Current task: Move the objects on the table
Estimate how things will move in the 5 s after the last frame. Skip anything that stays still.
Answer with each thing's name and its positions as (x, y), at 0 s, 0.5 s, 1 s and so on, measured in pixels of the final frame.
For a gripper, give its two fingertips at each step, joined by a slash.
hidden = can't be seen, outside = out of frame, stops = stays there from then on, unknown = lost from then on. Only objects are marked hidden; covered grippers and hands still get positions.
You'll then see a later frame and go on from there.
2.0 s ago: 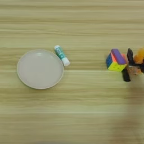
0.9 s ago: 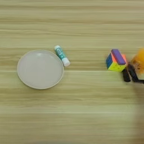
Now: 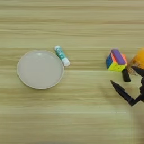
grey round plate: (40, 69) (40, 69) (40, 69) (40, 69) (38, 69) (37, 68) (36, 68) stops
teal and white glue stick: (62, 56) (62, 56) (62, 56) (62, 56) (62, 56) (62, 56) (62, 56) (64, 55) (78, 56) (91, 59) (92, 59)
black two-finger gripper: (110, 80)/(131, 67) (76, 62)/(94, 48) (68, 67)/(83, 55) (63, 68)/(78, 56) (59, 65)/(74, 53) (58, 62)/(70, 53) (57, 60)/(67, 53) (60, 58)/(67, 54) (75, 59)/(82, 56) (88, 62)/(95, 60) (89, 63)/(97, 60)

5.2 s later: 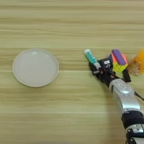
grey round plate: (35, 68) (35, 68) (35, 68) (35, 68) (35, 68) (35, 68) (35, 68) (35, 68) (36, 67) (43, 65) (57, 61)
teal and white glue stick: (92, 59) (93, 61) (90, 61) (87, 61) (86, 62) (85, 62) (84, 62) (81, 62) (77, 63) (71, 63) (87, 63)
black two-finger gripper: (89, 63)/(97, 60) (89, 63)/(99, 60) (85, 66)/(101, 61) (83, 66)/(102, 60) (83, 66)/(101, 60) (83, 66)/(101, 61) (74, 58)/(92, 49) (49, 57)/(64, 44) (34, 69)/(46, 54) (39, 65)/(50, 50) (53, 62)/(64, 47)

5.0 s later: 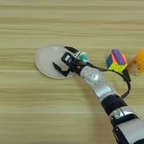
grey round plate: (57, 61) (61, 62) (63, 63) (63, 63) (63, 63) (63, 63) (63, 63) (63, 63) (63, 63) (62, 63) (61, 62)
teal and white glue stick: (87, 63) (99, 63) (103, 62) (100, 63) (98, 63) (96, 63) (92, 63) (89, 63) stops
black two-finger gripper: (53, 62)/(64, 47) (56, 62)/(69, 47) (59, 61)/(73, 47) (67, 53)/(84, 41) (83, 52)/(103, 43) (94, 64)/(115, 57) (94, 74)/(115, 66) (89, 79)/(108, 71) (85, 79)/(104, 70) (82, 73)/(100, 66) (81, 69)/(97, 63)

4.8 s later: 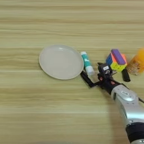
teal and white glue stick: (88, 63) (88, 63) (89, 63) (96, 63) (95, 54) (73, 51) (60, 57) (59, 58) (58, 60) (56, 62) (57, 61)
black two-finger gripper: (80, 70)/(97, 63) (81, 68)/(97, 62) (84, 67)/(94, 63) (93, 67)/(101, 65) (91, 58)/(100, 55) (70, 56)/(78, 52) (58, 62)/(65, 57) (57, 62)/(64, 57) (55, 63)/(64, 56) (53, 62)/(66, 52) (52, 63)/(67, 51)

